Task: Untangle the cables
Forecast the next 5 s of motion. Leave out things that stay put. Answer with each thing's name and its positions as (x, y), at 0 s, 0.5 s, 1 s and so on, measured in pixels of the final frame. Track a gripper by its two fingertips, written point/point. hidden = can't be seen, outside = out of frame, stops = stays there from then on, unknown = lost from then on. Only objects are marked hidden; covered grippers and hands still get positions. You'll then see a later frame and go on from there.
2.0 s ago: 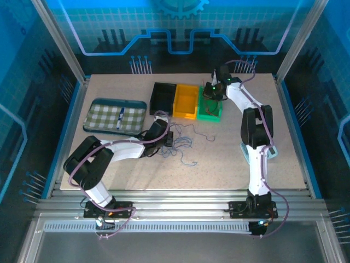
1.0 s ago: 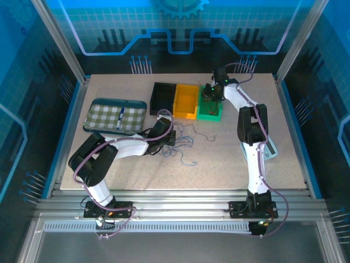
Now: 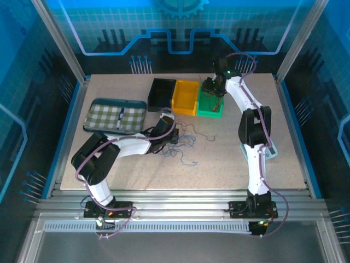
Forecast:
black bin: (161, 95) (164, 102) stops
yellow bin: (185, 98) (186, 105) stops
green bin: (211, 100) (211, 107) stops
red cable: (212, 99) (211, 107) (212, 110) (212, 111) hidden (212, 111) hidden hidden hidden hidden hidden
robot's left gripper: (174, 132)/(174, 132) (177, 130)/(177, 130) (177, 130)/(178, 130) (178, 130)/(178, 130) (177, 131)/(177, 131) (175, 134)/(176, 134) (175, 135)/(176, 135) (175, 135)/(175, 136) (175, 135)/(176, 135) (172, 137)/(176, 137) (166, 138)/(171, 138)
robot's right gripper: (204, 91)/(211, 94) (206, 101)/(206, 101) (206, 102)/(210, 103) (207, 96)/(212, 97) (189, 126)/(193, 125) (183, 128)/(189, 127) (182, 125)/(188, 123) (184, 126)/(189, 124) (183, 131)/(187, 130) (184, 129)/(184, 129) (186, 121)/(186, 121)

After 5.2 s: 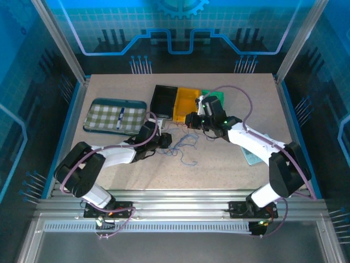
purple cable: (181, 130) (185, 120) (189, 99) (190, 83) (185, 82) (182, 86) (184, 89) (189, 88) (188, 77) stops
robot's left gripper: (169, 137)/(170, 137) (166, 139)/(166, 139) (162, 141)/(162, 141) (162, 141)/(162, 141) stops
robot's right gripper: (186, 120)/(186, 120) (187, 105)/(187, 105) (198, 82)/(198, 82) (199, 70)/(199, 70) (190, 72)/(190, 72) (185, 74)/(185, 74) (191, 78)/(191, 78) (199, 75)/(199, 75) (195, 68)/(195, 68) (195, 58)/(195, 58) (195, 58)/(195, 58)

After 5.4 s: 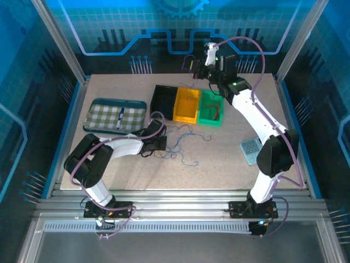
purple cable: (189, 77) (186, 97) (186, 104) stops
purple cable: (189, 131) (189, 131) (189, 131) (189, 131) (189, 131) (189, 131) (189, 131) (189, 131) (188, 129) (186, 119) (184, 109)
blue cable: (173, 143) (173, 143) (173, 143) (173, 143) (173, 143) (173, 143) (173, 143) (173, 143) (174, 141) (174, 131) (175, 121)
robot's right gripper: (193, 64)/(193, 64) (191, 84)/(191, 84) (188, 95)/(188, 95) (187, 100)/(198, 101) (195, 98)/(202, 98) (188, 127)/(194, 126) (184, 127)/(189, 126) (186, 126)/(190, 125) (186, 128)/(190, 127) (186, 125)/(187, 125) (190, 76)/(190, 76)

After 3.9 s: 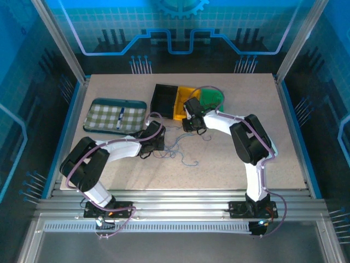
purple cable: (189, 131) (186, 121) (184, 111) (182, 101) (184, 100) (185, 124) (180, 126) (177, 124) (177, 124) (178, 117) (186, 92)
blue cable: (177, 153) (177, 153) (177, 153) (177, 153) (182, 146) (184, 145) (184, 145) (184, 145) (184, 145) (184, 145) (184, 150)
blue cable: (173, 143) (174, 133) (175, 123) (176, 112) (177, 113) (174, 133) (172, 137) stops
robot's left gripper: (157, 142)/(157, 142) (157, 142)/(157, 142) (156, 143)/(156, 143) (155, 145)/(155, 145) (155, 145)/(156, 145) (157, 141)/(162, 141) (159, 134)/(168, 135) (170, 134)/(176, 135) (176, 130)/(181, 131) (181, 132)/(181, 132) (172, 153)/(172, 153)
robot's right gripper: (186, 127)/(190, 127) (188, 127)/(188, 127) (188, 82)/(188, 82) (193, 68)/(193, 68) (197, 57)/(197, 57) (186, 118)/(186, 118) (175, 115)/(175, 115) (172, 113)/(172, 113) (172, 112)/(172, 112) (177, 107)/(177, 107) (186, 68)/(186, 68)

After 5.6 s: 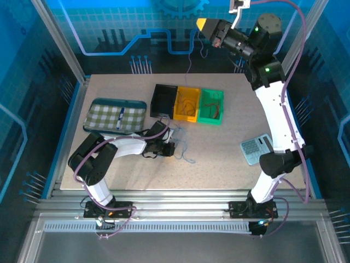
purple cable: (193, 61) (196, 47) (192, 63) (190, 73) (193, 80) (187, 86) (182, 90) (182, 90) (183, 90) (183, 91) (184, 93)
robot's left gripper: (172, 153)/(172, 153) (171, 154)/(172, 154) (171, 151)/(171, 151) (164, 149)/(165, 149) stops
robot's right gripper: (199, 22)/(199, 22) outside (197, 34)/(197, 34) (198, 46)/(198, 46) (200, 59)/(201, 59) (190, 75)/(190, 75) (189, 91)/(189, 91) (186, 100)/(186, 100) (188, 89)/(188, 89) (184, 92)/(184, 92) (184, 95)/(190, 97)

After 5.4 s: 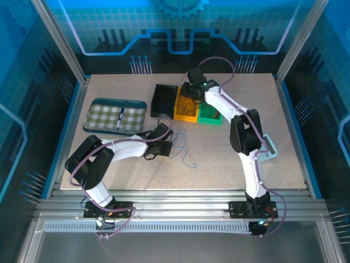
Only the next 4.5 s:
blue cable: (181, 151) (179, 150) (177, 149) (174, 148) (172, 145) (169, 141) (168, 138) (165, 122) (161, 102) (159, 87)
blue cable: (173, 141) (170, 141) (166, 141) stops
robot's left gripper: (165, 149)/(165, 149) (165, 149)/(166, 149) (168, 142)/(168, 142) (158, 120)/(158, 120) (155, 109)/(155, 109) (156, 108)/(156, 108) (156, 108)/(156, 108) (143, 114)/(155, 109) (127, 136)/(136, 125) (129, 144)/(137, 133)
robot's right gripper: (184, 92)/(190, 94) (185, 88)/(190, 89) (187, 123)/(194, 123) (182, 128)/(189, 127) (172, 125)/(179, 119) (164, 125)/(169, 116) (160, 120)/(162, 116) (161, 109)/(161, 109) (159, 58)/(159, 58) (164, 60)/(164, 60)

